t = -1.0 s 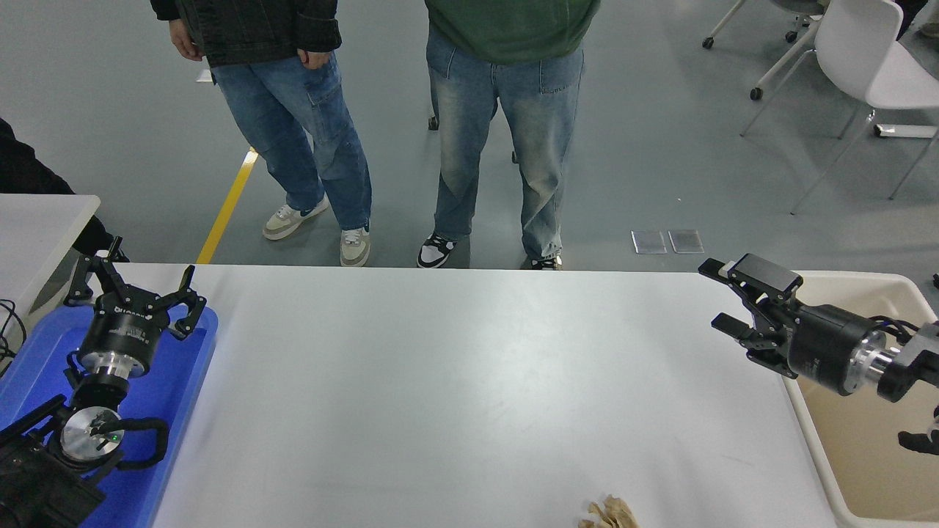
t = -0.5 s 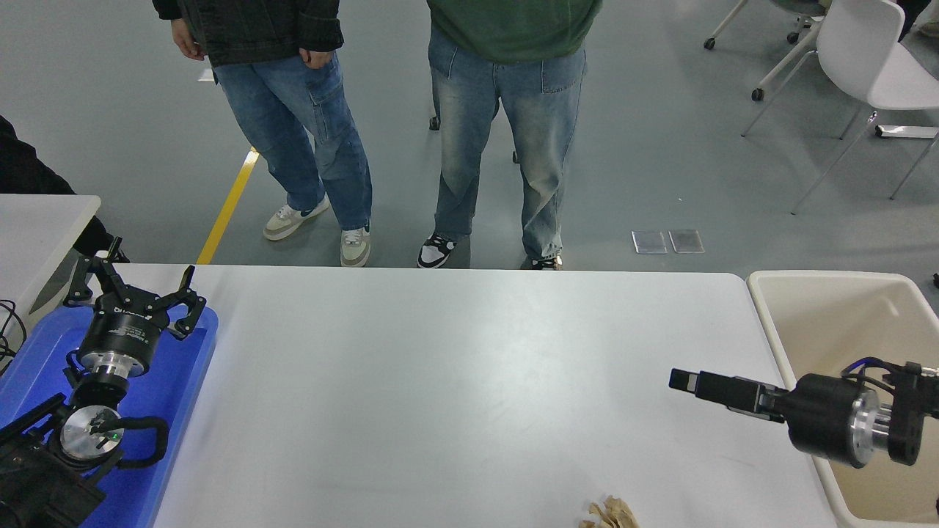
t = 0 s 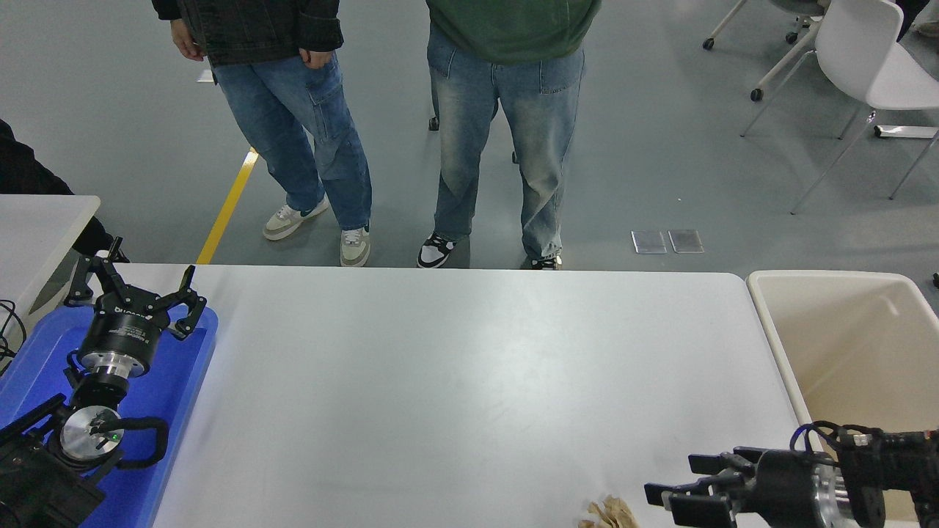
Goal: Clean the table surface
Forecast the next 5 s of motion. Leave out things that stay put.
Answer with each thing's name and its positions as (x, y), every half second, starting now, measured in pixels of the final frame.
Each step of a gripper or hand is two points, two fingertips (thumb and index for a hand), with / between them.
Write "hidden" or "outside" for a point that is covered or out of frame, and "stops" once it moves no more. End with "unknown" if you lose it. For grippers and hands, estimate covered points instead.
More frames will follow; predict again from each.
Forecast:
crumpled brown paper: (612, 527) (612, 527) (611, 527) (610, 527) (608, 527) (605, 527) (603, 527) (609, 493) (616, 449) (643, 382) (704, 313)
right gripper: (647, 494)/(690, 463) (610, 524)/(647, 495) (604, 527)/(637, 509) (602, 527)/(633, 517) (603, 527)/(629, 522) (606, 527)/(620, 527) (606, 527)/(615, 527) (607, 495)/(617, 492) (610, 452)/(619, 447) (637, 380)/(645, 382) (699, 308)/(705, 313)
left hand: (192, 50)/(201, 59) (192, 50)/(201, 59) (192, 50)/(201, 59) (191, 50)/(200, 60) (192, 50)/(201, 60) (190, 50)/(198, 60) (158, 41)/(172, 46) (176, 45)/(188, 52) (192, 47)/(201, 56) (192, 48)/(201, 57) (201, 43)/(208, 54)

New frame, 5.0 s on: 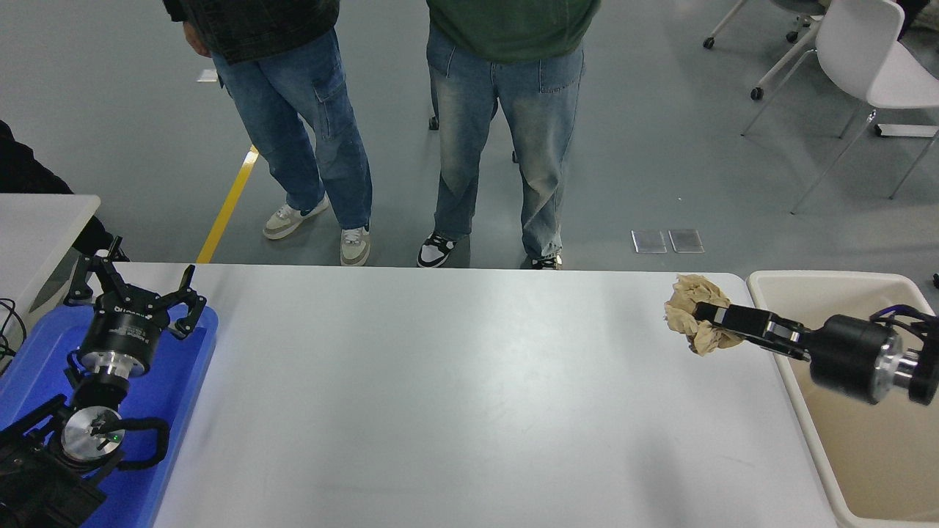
crumpled brown paper: (701, 314) (801, 253) (870, 249) (914, 286) (921, 330) (910, 364) (905, 372) (905, 374) hidden hidden hidden
right gripper: (697, 309)/(703, 314) (798, 249)/(804, 256) (867, 244)/(873, 251) (912, 280)/(918, 288) (918, 324)/(924, 331) (910, 358)/(918, 359) (898, 365)/(908, 365) (899, 356)/(912, 369) (900, 330)/(912, 365) (905, 286)/(901, 338) (874, 244)/(844, 298)
left hand: (201, 43)/(208, 54) (198, 47)/(205, 57) (194, 44)/(201, 54) (185, 31)/(194, 40) (183, 35)/(194, 45) (193, 36)/(202, 45) (192, 33)/(200, 42) (192, 32)/(201, 41) (192, 33)/(201, 41) (192, 34)/(200, 42) outside
right hand: outside outside outside outside (386, 15)/(393, 32) (311, 58)/(319, 66) (302, 60)/(309, 68) stops

